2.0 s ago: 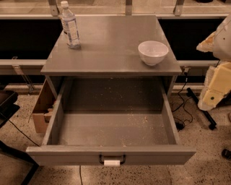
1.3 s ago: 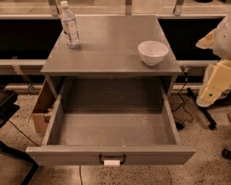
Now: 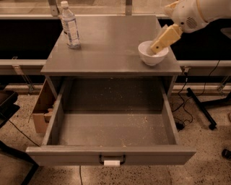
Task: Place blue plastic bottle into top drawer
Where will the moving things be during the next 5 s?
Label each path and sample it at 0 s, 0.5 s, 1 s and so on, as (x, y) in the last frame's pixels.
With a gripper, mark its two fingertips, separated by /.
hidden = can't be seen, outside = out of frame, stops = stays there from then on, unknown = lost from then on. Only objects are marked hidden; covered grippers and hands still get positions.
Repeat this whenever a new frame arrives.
robot gripper with yellow fingers: (149, 53)/(164, 9) (138, 50)/(153, 8) (127, 48)/(141, 9) (112, 46)/(123, 11) (100, 44)/(111, 11) (93, 44)/(106, 13) (86, 45)/(101, 14) (82, 45)/(97, 16) (76, 46)/(92, 19) (72, 43)/(90, 17) (68, 40)/(87, 14)

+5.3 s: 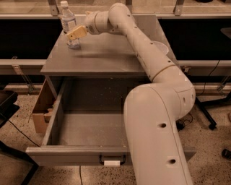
clear plastic bottle with blue label: (70, 27) (70, 27) (70, 27) (69, 27) (69, 26) (69, 25) (70, 23) (74, 25) (79, 32) (84, 48) (94, 72)
robot gripper with yellow fingers: (66, 38)/(86, 13) (59, 36)/(78, 16) (56, 35)/(74, 17) (60, 31)/(68, 22) (61, 30)/(66, 23) (61, 29)/(65, 22) (61, 26)/(66, 20) (65, 29)/(69, 21) (69, 38)/(73, 28) (74, 54)/(79, 43) (84, 78)/(88, 68)

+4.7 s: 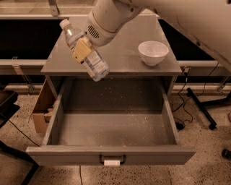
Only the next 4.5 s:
clear plastic bottle with blue label: (86, 53) (98, 82) (107, 105) (112, 117) (113, 124) (113, 124) (113, 124) (112, 125) stops
robot gripper with yellow fingers: (76, 59)/(80, 48) (88, 88)/(92, 78) (99, 111)/(102, 102) (105, 122)/(108, 114) (106, 130)/(109, 121) (107, 130)/(110, 121) (107, 130)/(110, 121) (108, 130)/(115, 112) (118, 122)/(127, 97) (128, 114)/(138, 82)

